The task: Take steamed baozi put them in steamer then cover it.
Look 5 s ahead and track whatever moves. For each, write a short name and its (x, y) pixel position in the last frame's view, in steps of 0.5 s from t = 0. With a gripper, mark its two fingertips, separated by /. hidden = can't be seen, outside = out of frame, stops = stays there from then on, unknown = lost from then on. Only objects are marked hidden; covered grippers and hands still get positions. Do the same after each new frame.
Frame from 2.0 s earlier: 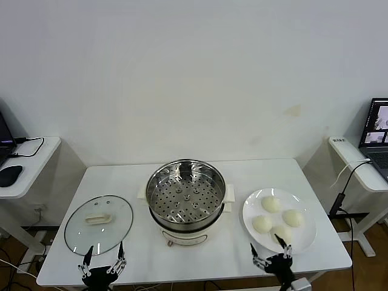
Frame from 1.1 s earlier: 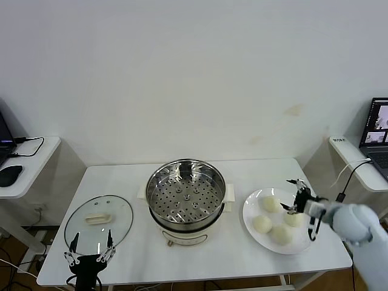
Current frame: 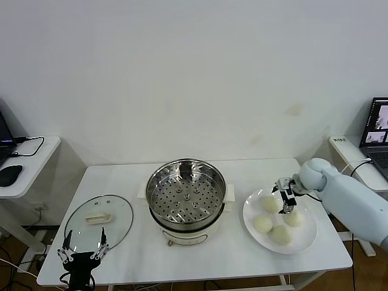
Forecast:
white baozi: (271, 204) (270, 204) (269, 203) (261, 183) (253, 163) (227, 159) (189, 166) (182, 173) (182, 176) stops
robot's left gripper: (71, 217)/(103, 214) (69, 217)/(102, 215) (70, 217)/(103, 215) (71, 215)/(103, 213) (74, 210)/(106, 208) (68, 206)/(101, 204) (64, 207)/(97, 205) (63, 208)/(96, 205) (63, 206)/(97, 203) (62, 202)/(97, 200) (64, 199)/(97, 197)
robot's right gripper: (272, 187)/(278, 207) (269, 187)/(275, 204) (270, 189)/(274, 204) (271, 179)/(276, 193) (251, 145)/(256, 160) (203, 142)/(212, 156) (179, 159)/(193, 169) (174, 168)/(191, 174) (174, 158)/(194, 167) (210, 145)/(225, 164) (259, 172)/(268, 195)

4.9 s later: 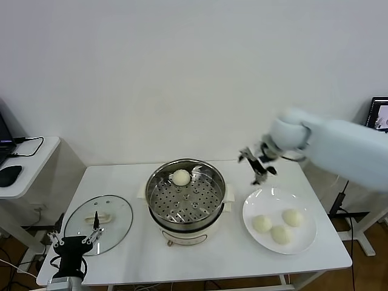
white baozi: (262, 224) (262, 224) (262, 224) (262, 223) (261, 221) (261, 219) (261, 221) (261, 221) (261, 221) (262, 218) (244, 194)
robot's right gripper: (252, 166)/(262, 188) (268, 191)/(276, 214) (264, 201)/(272, 224) (260, 207)/(266, 227) (260, 207)/(266, 223) (262, 199)/(268, 215) (265, 200)/(274, 222) (261, 206)/(271, 227) (260, 208)/(268, 226) (261, 202)/(268, 217) (258, 174)/(263, 190)

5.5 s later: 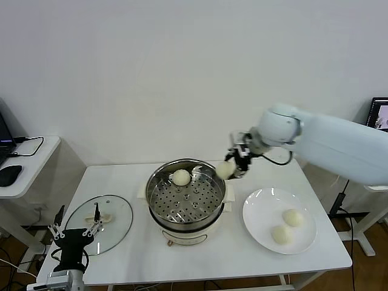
white baozi: (226, 170) (200, 180) (175, 190) (165, 194) stops
white baozi: (281, 235) (281, 235) (281, 235) (281, 235) (281, 235) (281, 235) (281, 235) (281, 235) (281, 233) (266, 203) (250, 173)
robot's left gripper: (63, 191)/(97, 190) (58, 190)/(93, 188) (58, 191)/(92, 188) (58, 189)/(93, 187) (64, 191)/(98, 189) (62, 196)/(96, 194) (58, 197)/(92, 195) (57, 197)/(92, 194) (57, 197)/(91, 194) (57, 194)/(92, 192) (55, 193)/(91, 190)
robot's right gripper: (215, 158)/(218, 175) (179, 171)/(181, 187) (166, 177)/(168, 197) (189, 163)/(195, 185) (251, 175)/(262, 198) (280, 203)/(291, 227) (284, 217)/(294, 241) (281, 217)/(290, 239) (281, 220)/(287, 237) (279, 198)/(284, 214) (248, 156)/(253, 172)

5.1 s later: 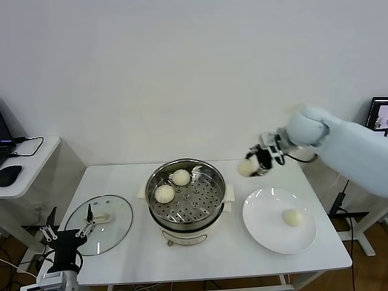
white baozi: (247, 167) (224, 182) (201, 197) (182, 209) stops
white baozi: (293, 218) (293, 218) (293, 218) (293, 218) (293, 218) (293, 218) (293, 218) (293, 218) (293, 218) (292, 216) (285, 195)
robot's left gripper: (54, 193)/(90, 190) (48, 191)/(84, 187) (45, 192)/(82, 187) (47, 192)/(83, 187) (47, 188)/(84, 184) (53, 188)/(89, 185) (51, 191)/(87, 188) (49, 193)/(85, 189) (49, 193)/(85, 189) (48, 193)/(84, 189) (52, 190)/(88, 186)
robot's right gripper: (235, 153)/(241, 169) (191, 171)/(202, 184) (175, 195)/(191, 203) (173, 198)/(195, 206) (195, 167)/(214, 183) (258, 169)/(270, 191) (289, 191)/(299, 213) (296, 197)/(305, 218) (293, 201)/(301, 222) (292, 203)/(299, 219) (285, 182)/(291, 198)

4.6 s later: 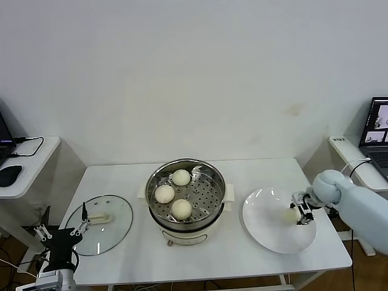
white baozi: (292, 215) (284, 190) (236, 166) (206, 178) (199, 188) stops
robot's left gripper: (48, 192)/(84, 189) (53, 189)/(88, 186) (53, 188)/(88, 185) (50, 189)/(86, 185) (51, 189)/(86, 185) (51, 189)/(86, 185) (57, 191)/(91, 187) (60, 195)/(94, 193) (72, 196)/(91, 208) (87, 206)/(93, 220) (92, 195)/(97, 209)
robot's right gripper: (293, 202)/(299, 217) (279, 174)/(285, 190) (230, 153)/(234, 170) (203, 168)/(206, 184) (200, 177)/(203, 193) (201, 167)/(204, 189) (201, 155)/(196, 178) (225, 145)/(207, 161) (305, 184)/(280, 187) (331, 217)/(303, 216) (341, 229)/(312, 226)

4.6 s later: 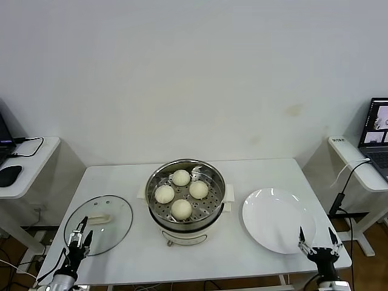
glass lid with cream handle: (99, 225) (99, 225) (99, 225) (99, 223) (99, 222) (92, 216) (85, 209) (85, 203) (119, 197) (152, 191) (176, 190)
robot's left gripper: (89, 204)/(94, 218) (93, 194)/(97, 208) (94, 189)/(98, 203) (92, 186)/(97, 200) (96, 190)/(98, 196) (96, 193)/(96, 194) (80, 183)/(81, 184) (81, 164)/(82, 165) (122, 157)/(123, 158) (152, 155)/(153, 157) (175, 152)/(175, 154)
robot's right gripper: (333, 220)/(305, 218) (343, 231)/(313, 228) (347, 236)/(316, 232) (346, 238)/(316, 234) (342, 239)/(313, 237) (341, 240)/(312, 238) (335, 236)/(306, 236) (321, 231)/(293, 233) (303, 230)/(277, 233) (288, 230)/(263, 235) (286, 231)/(261, 236)

